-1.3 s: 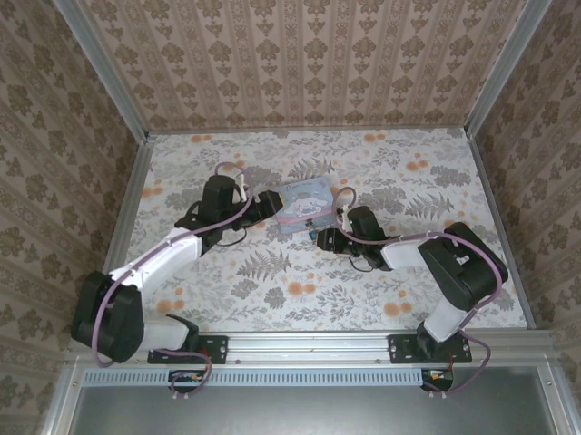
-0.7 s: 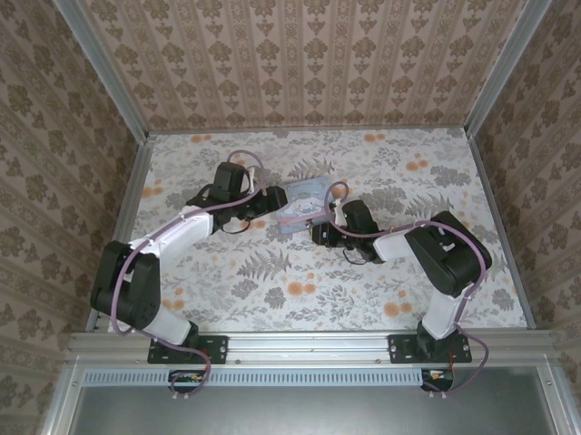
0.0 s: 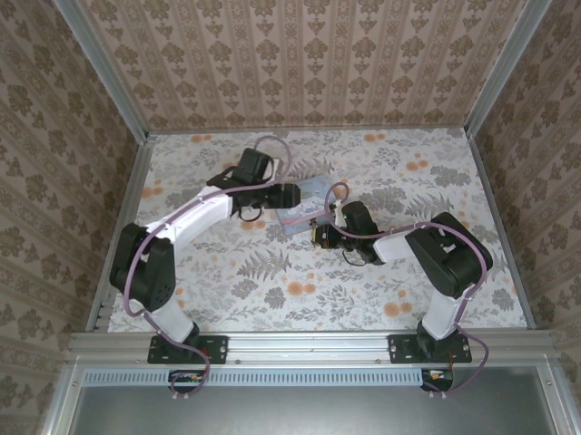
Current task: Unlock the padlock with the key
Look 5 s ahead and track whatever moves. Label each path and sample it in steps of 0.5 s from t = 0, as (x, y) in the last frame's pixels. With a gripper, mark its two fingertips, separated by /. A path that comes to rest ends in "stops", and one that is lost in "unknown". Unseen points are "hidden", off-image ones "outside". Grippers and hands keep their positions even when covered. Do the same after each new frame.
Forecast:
blue and pink tin box: (305, 205) (307, 205) (308, 205) (309, 205) (310, 205) (312, 205) (313, 203) (314, 193) (317, 186) (319, 183) (321, 180)
small blue padlock: (314, 229) (316, 231) (317, 231) (318, 232) (318, 232) (320, 230) (322, 227) (330, 212) (337, 203) (343, 195) (350, 187)
small metal key: (314, 241) (316, 242) (317, 243) (318, 243) (318, 242) (318, 240) (319, 236) (329, 220) (336, 210) (342, 202) (349, 193)
robot's left gripper: (274, 199)/(296, 199) (280, 207)/(303, 214) (281, 207)/(303, 214) (281, 207)/(303, 213) (282, 207)/(303, 213) (283, 207)/(304, 213) (284, 206)/(304, 212) (289, 204)/(308, 210) (293, 205)/(312, 210) (294, 206)/(312, 211) (284, 226)/(302, 231)
robot's right gripper: (315, 234)/(316, 234) (318, 234)/(319, 234) (318, 235)/(322, 236) (320, 237)/(325, 238) (321, 238)/(321, 238) (321, 235)/(322, 236) (321, 232)/(322, 233) (331, 217)/(331, 217) (337, 206)/(338, 206) (342, 202)/(342, 202) (351, 185)/(351, 185)

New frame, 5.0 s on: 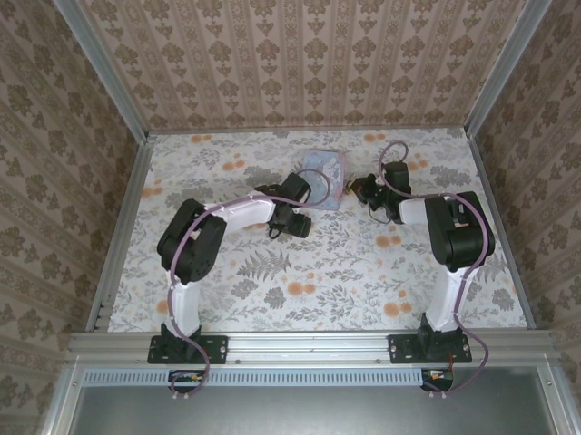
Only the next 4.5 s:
small blue padlock: (350, 187) (327, 221) (304, 255) (301, 267) (307, 266) stops
small metal key: (349, 193) (326, 229) (304, 265) (300, 278) (306, 276) stops
robot's left gripper: (284, 226)/(302, 231) (268, 224)/(288, 229) (250, 212)/(274, 215) (237, 216)/(263, 217) (188, 200)/(222, 194) (146, 218)/(180, 208) (165, 217)/(196, 211) (174, 208)/(205, 206) (174, 207)/(205, 206) unknown
robot's right gripper: (351, 186)/(351, 186) (352, 219)/(352, 219) (297, 267)/(297, 268) (310, 254)/(327, 262) (382, 195)/(410, 208) (402, 194)/(435, 202) (398, 199)/(430, 203) (391, 197)/(422, 198) (394, 201)/(425, 203) unknown

